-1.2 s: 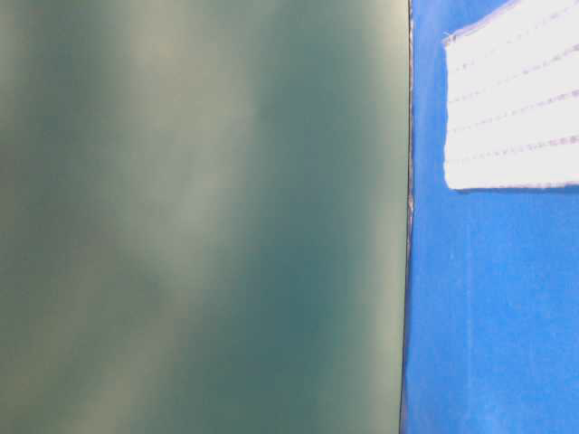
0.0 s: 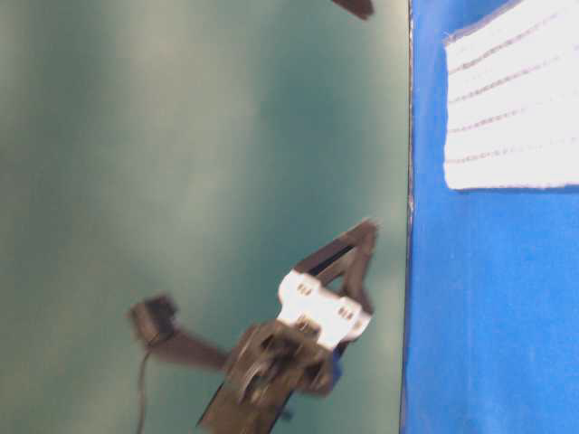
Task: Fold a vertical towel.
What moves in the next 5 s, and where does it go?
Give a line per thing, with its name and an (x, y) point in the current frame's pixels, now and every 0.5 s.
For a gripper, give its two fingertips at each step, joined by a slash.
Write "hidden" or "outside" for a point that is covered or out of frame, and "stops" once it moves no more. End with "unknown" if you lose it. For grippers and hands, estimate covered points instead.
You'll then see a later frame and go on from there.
white striped towel: (516, 101) (516, 101) (515, 100) (507, 98) (491, 98) (474, 98) (454, 89) (448, 82) (488, 83) (529, 84) (546, 85)
left gripper: (377, 225)/(368, 221) (445, 185)/(436, 179) (465, 174)/(458, 167) (446, 178)/(439, 174) (408, 182)/(402, 178) (371, 186)/(365, 183) (344, 177)/(337, 174) (338, 161)/(329, 159) (436, 159)/(428, 156) (536, 156)/(528, 153) (577, 163)/(552, 155)
right gripper: (367, 18)/(373, 12) (435, 43)/(441, 35) (461, 50)/(466, 40) (442, 51)/(446, 44) (400, 55)/(403, 49) (357, 60)/(361, 54) outside outside outside outside outside

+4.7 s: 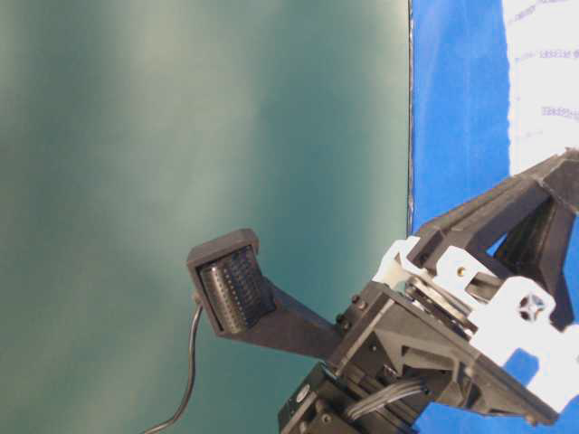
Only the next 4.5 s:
left gripper: (577, 156)/(569, 152) (553, 172)/(517, 161) (401, 223)/(357, 215) (192, 350)/(175, 342) outside outside outside outside outside outside

